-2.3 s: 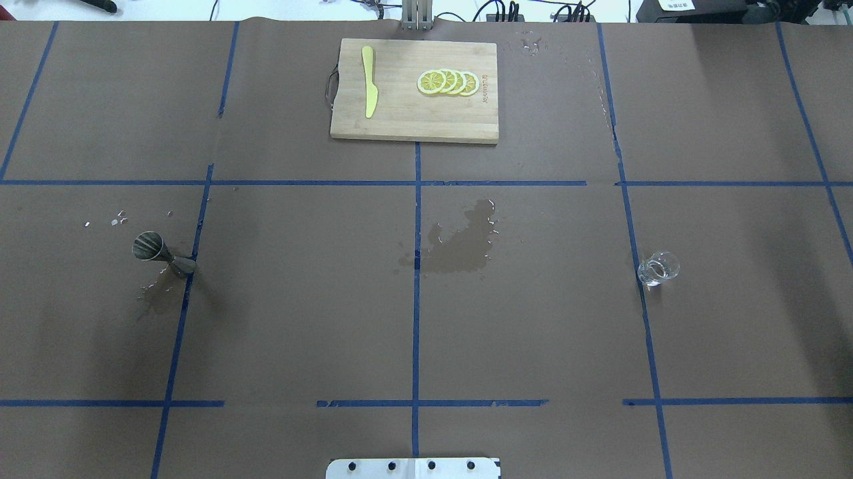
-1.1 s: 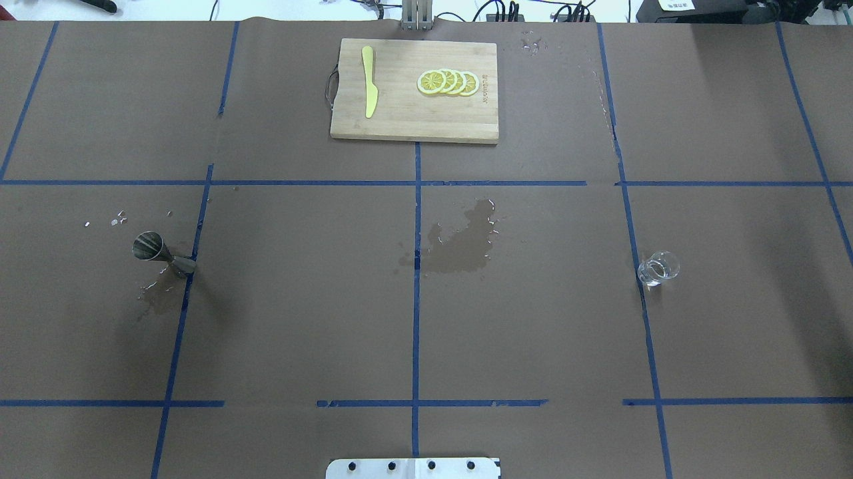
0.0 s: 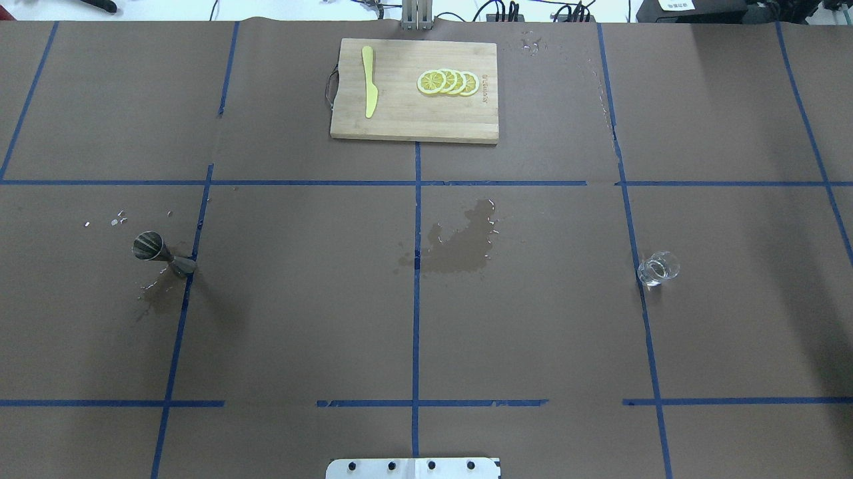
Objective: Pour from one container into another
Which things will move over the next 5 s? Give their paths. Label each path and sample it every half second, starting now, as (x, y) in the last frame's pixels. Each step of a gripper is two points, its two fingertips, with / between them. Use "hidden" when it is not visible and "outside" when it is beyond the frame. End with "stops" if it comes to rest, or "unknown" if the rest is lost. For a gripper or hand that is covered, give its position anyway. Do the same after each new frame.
robot's left gripper: outside (10, 183)/(60, 196) (60, 196)/(108, 213) (84, 222)/(134, 237) (93, 233)/(149, 245) (96, 248)/(152, 255) (113, 246)/(167, 250) (126, 245)/(179, 248) (135, 246)/(188, 248) stops

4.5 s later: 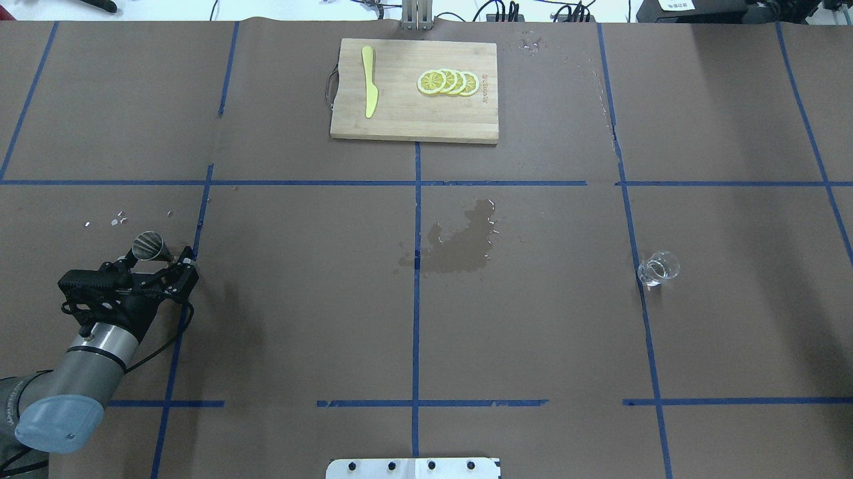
steel jigger: (163, 254) (163, 254) (160, 254) (161, 245) (163, 237) (213, 231) (261, 224) (290, 216) (319, 208) (337, 208) (351, 211)
robot's left gripper: (137, 247)/(187, 249) (142, 246)/(183, 248) (153, 244)/(177, 245) (159, 242)/(172, 243) (165, 234)/(176, 235) (201, 226)/(213, 228) (269, 222)/(280, 224) (311, 208)/(323, 211) (326, 200)/(338, 203) (343, 200)/(355, 203) (350, 205)/(361, 208)
robot's right gripper: outside outside outside outside outside outside (807, 165)/(848, 155) (773, 187)/(814, 176) (719, 210)/(761, 199) (684, 232)/(733, 218) (664, 243)/(718, 230)

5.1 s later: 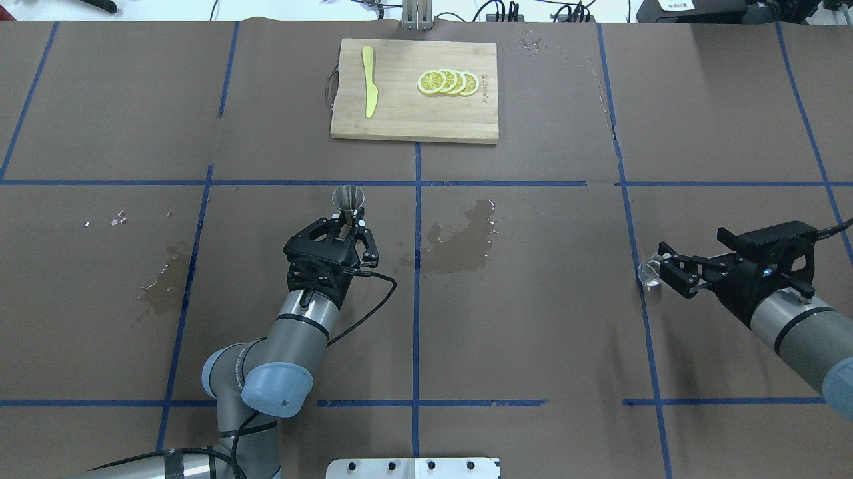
steel jigger: (352, 212) (363, 210) (373, 208) (376, 208) stops
robot's left gripper: (350, 205)/(361, 208) (363, 203)/(374, 206) (372, 201)/(384, 204) (376, 202)/(387, 205) stops
robot's right gripper: (661, 246)/(715, 233) (659, 259)/(715, 251) (654, 280)/(708, 274) (633, 289)/(684, 283) (632, 288)/(683, 283) (633, 279)/(683, 275) (627, 271)/(677, 268) (632, 267)/(679, 264) (629, 263)/(675, 261) (630, 263)/(673, 261) (635, 260)/(663, 259)

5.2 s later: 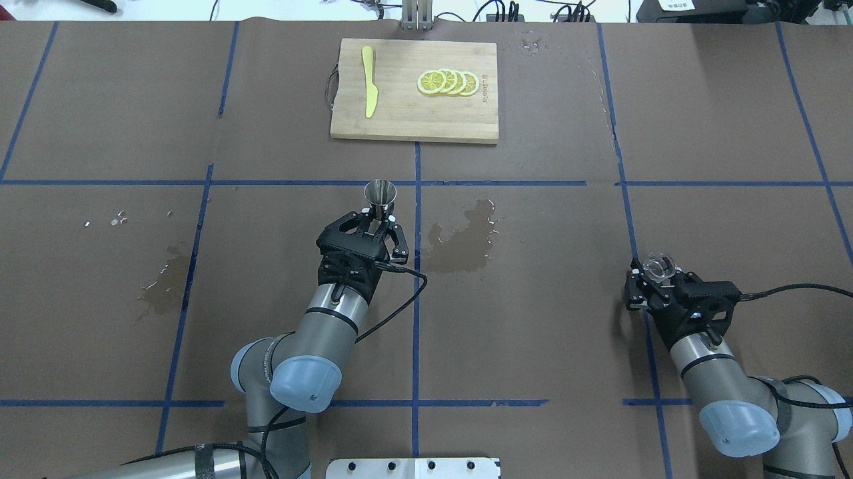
steel jigger: (381, 206) (385, 205) (409, 202) (416, 202) (421, 216) (427, 226) (428, 228) (429, 229) (430, 229) (431, 229) hidden
small clear glass cup: (656, 269) (647, 257) (608, 234) (556, 206) (518, 176) (495, 160) (487, 155) (482, 151) (479, 162) (470, 179) (468, 182)
robot's left gripper: (380, 200)/(391, 204) (381, 200)/(392, 204) (407, 198)/(418, 202) (414, 198)/(425, 202) (420, 211)/(431, 216) (425, 221)/(436, 226) stops
robot's right gripper: (634, 260)/(660, 258) (625, 250)/(651, 247) (580, 224)/(608, 219) (528, 199)/(557, 192) (489, 172)/(521, 164) (471, 157)/(504, 147) (470, 158)/(503, 147) (465, 153)/(499, 141) (463, 168)/(496, 154) (458, 184)/(490, 168) (460, 188)/(490, 170)

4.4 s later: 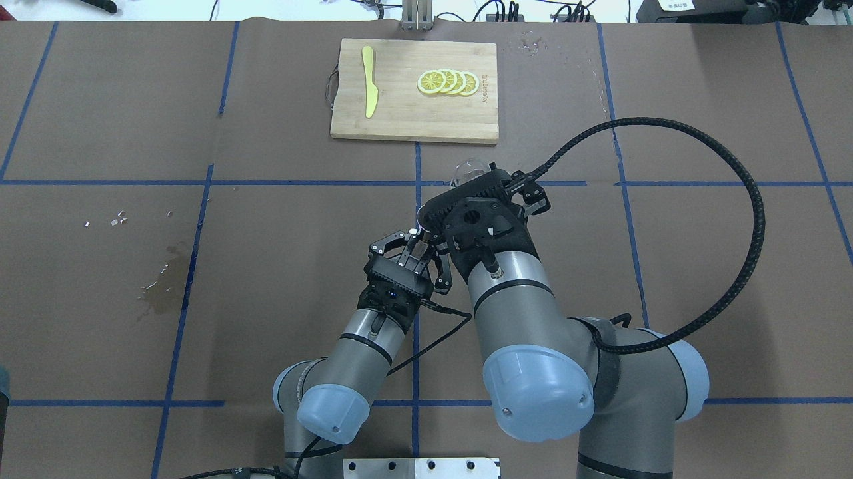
robot's right gripper: (458, 182)/(490, 167) (460, 187)/(490, 170) (457, 188)/(486, 170) (454, 188)/(483, 168) (457, 186)/(483, 165) (458, 183)/(482, 160) (460, 181)/(482, 156) (463, 181)/(482, 155) (462, 176)/(479, 149) stops

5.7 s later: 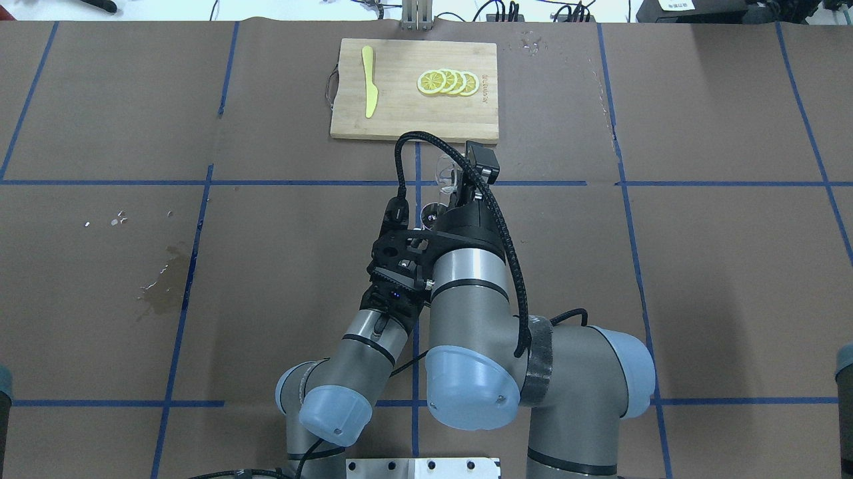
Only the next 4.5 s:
steel jigger: (433, 228) (433, 228) (434, 228) (421, 227) (391, 226) (327, 224) (207, 230) (150, 239) (113, 248) (88, 259)
small clear glass cup: (453, 176) (452, 179) (450, 174) (460, 171) (483, 177) (540, 197) (583, 208) (593, 210) stops
robot's left gripper: (433, 221)/(444, 227) (434, 221)/(445, 226) (434, 221)/(445, 226) (434, 219)/(445, 225) (396, 220)/(407, 225) (329, 213)/(341, 218) (211, 217)/(224, 221) (147, 227)/(159, 230) (119, 237)/(131, 240) (96, 251)/(108, 253)
robot's right gripper: (461, 170)/(471, 143) (460, 173)/(470, 145) (455, 169)/(467, 142) (444, 163)/(468, 140) (461, 169)/(493, 154) (517, 189)/(550, 179) (563, 203)/(594, 194) stops

